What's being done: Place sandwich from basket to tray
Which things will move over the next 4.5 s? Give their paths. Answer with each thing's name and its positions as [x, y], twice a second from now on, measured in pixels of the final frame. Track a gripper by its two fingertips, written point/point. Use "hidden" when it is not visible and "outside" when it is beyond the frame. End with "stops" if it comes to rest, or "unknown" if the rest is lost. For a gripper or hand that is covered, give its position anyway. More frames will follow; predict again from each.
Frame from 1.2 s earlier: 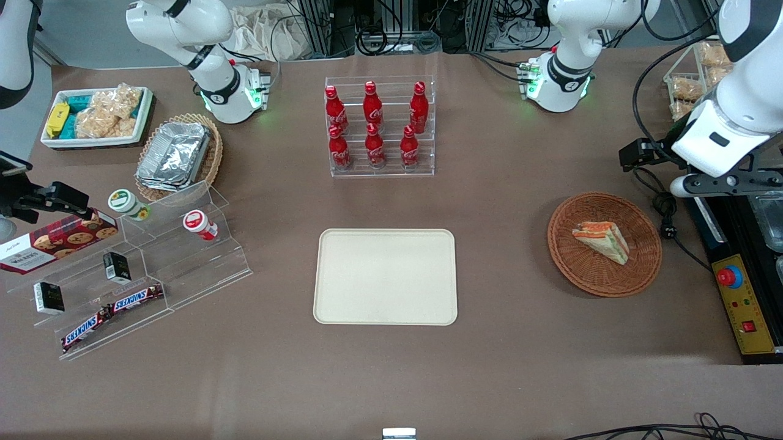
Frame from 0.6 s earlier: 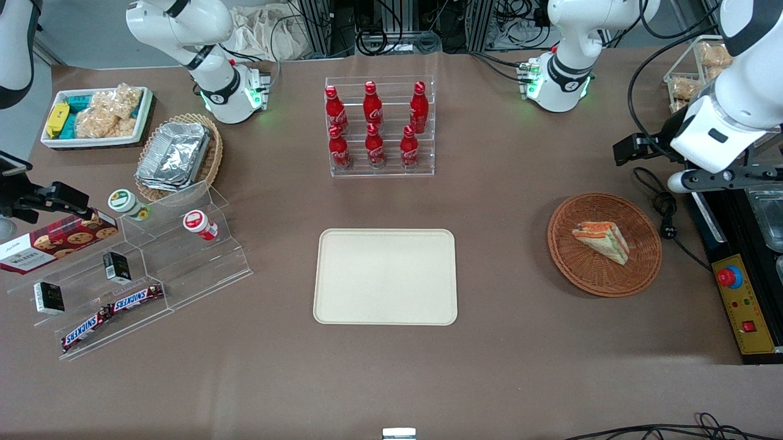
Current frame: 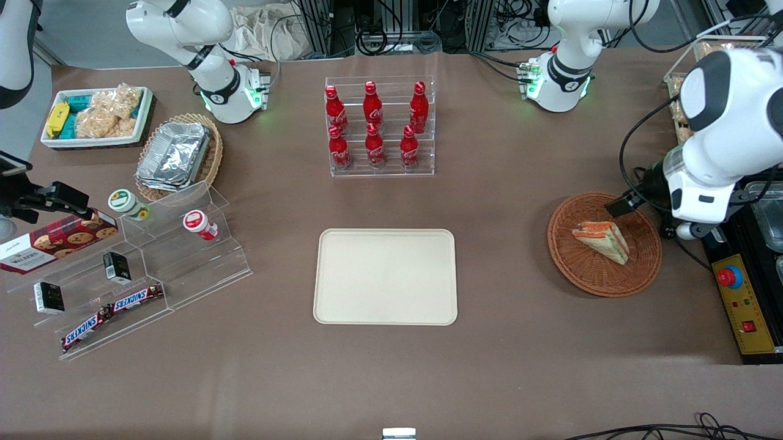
wrapped triangular sandwich: [603, 240] [603, 240] [603, 240] [605, 240] [596, 240] [549, 244] [489, 256] [441, 267] [436, 276] [432, 275]
gripper: [613, 217]/[643, 194] [618, 236]/[637, 209] [608, 250]/[622, 223] [600, 248]/[608, 232] [609, 240]/[615, 235] [527, 227]/[534, 224] [453, 231]/[461, 230] [434, 258]/[441, 258] [426, 267]/[443, 266] [457, 274]/[493, 266]

